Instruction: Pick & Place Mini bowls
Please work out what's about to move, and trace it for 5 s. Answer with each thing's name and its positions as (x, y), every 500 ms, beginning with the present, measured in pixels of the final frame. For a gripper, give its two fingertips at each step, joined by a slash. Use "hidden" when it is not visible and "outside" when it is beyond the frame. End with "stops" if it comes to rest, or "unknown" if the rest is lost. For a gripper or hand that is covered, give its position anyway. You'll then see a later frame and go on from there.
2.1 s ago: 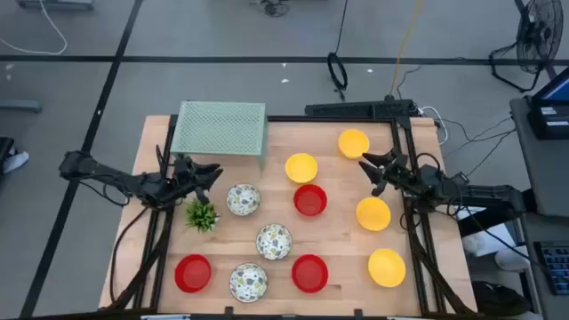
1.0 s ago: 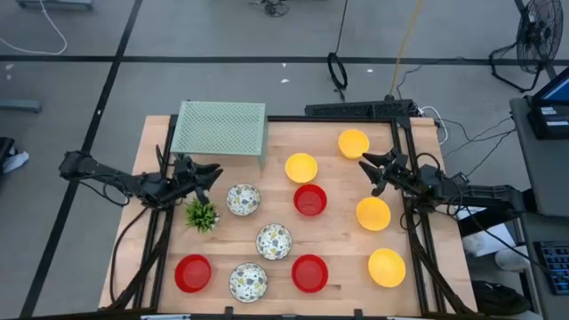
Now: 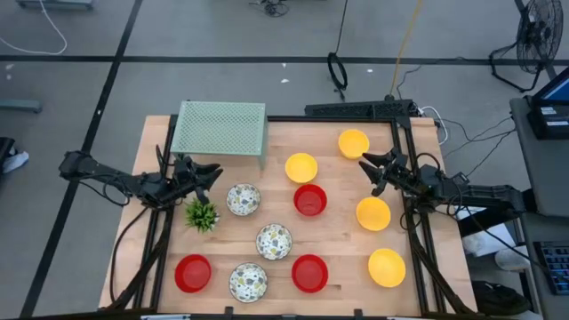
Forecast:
robot's left gripper: (221, 165)/(223, 170) (221, 165)/(223, 170) (221, 165)/(223, 170) (221, 165)/(223, 170) (221, 165)/(223, 170) (221, 165)/(223, 170) (223, 172)/(224, 178) (229, 178)/(229, 186) (258, 195)/(257, 203) (251, 209)/(251, 223) (251, 208)/(251, 222)

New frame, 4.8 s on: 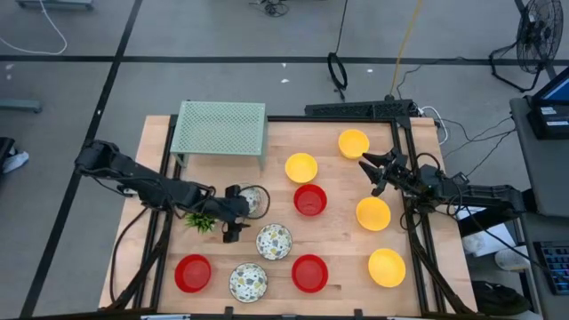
floral patterned bowl: (244, 199) (244, 199) (244, 199) (245, 180) (246, 161) (247, 141) hidden hidden hidden hidden hidden
robot's left gripper: (251, 211)/(250, 226) (251, 206)/(252, 220) (250, 207)/(250, 221) (252, 213)/(252, 214) (268, 206)/(268, 208) (250, 152)/(251, 154) (220, 129)/(220, 130) (201, 116)/(202, 117) stops

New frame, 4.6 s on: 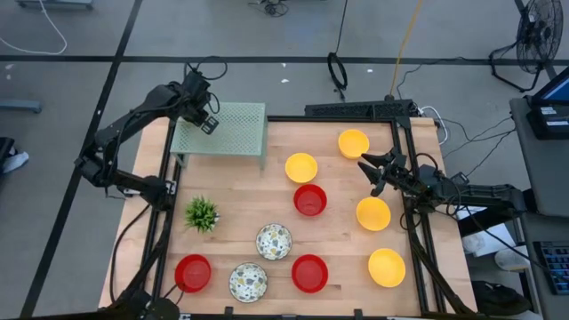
robot's left gripper: (198, 115)/(202, 117) (198, 113)/(202, 116) (196, 114)/(199, 117) (218, 147)/(221, 149) (238, 200)/(239, 204) (229, 250)/(229, 255) (207, 278)/(209, 282) (202, 284)/(205, 288) (201, 279)/(208, 290) (204, 284)/(205, 286) (207, 285)/(207, 285)

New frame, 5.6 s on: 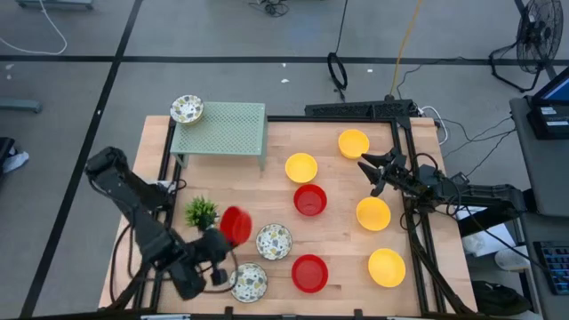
red bowl: (235, 226) (253, 170) (235, 144) (210, 133) (209, 132) (209, 131) (211, 132) (211, 132) hidden hidden (211, 134)
robot's left gripper: (241, 242)/(241, 242) (259, 186)/(259, 186) (241, 155)/(242, 156) (219, 148)/(219, 148) (217, 146)/(217, 146) (220, 144)/(220, 144) (221, 145)/(221, 145) (220, 144)/(222, 147) (223, 137)/(230, 145) (251, 144)/(254, 156) (254, 179)/(254, 191)

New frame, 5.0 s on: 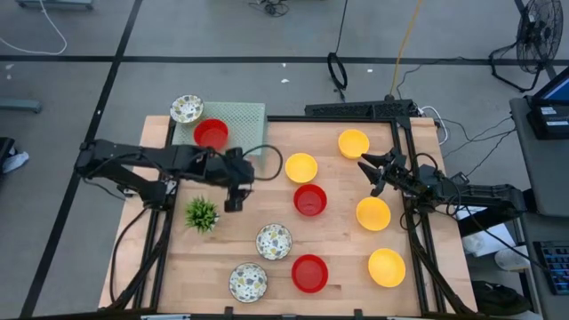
floral patterned bowl: (274, 242) (274, 242) (275, 241) (275, 239) (276, 238) (277, 228) (275, 210) (258, 172) (224, 128) (204, 101) hidden
robot's left gripper: (254, 179)/(254, 191) (262, 204)/(264, 215) (258, 229)/(253, 240) (264, 246)/(257, 254) (265, 242)/(261, 247) (267, 239)/(267, 240) (277, 234)/(277, 234) (267, 186)/(267, 187) (232, 127)/(232, 127) (204, 109)/(204, 110) (195, 110)/(195, 110)

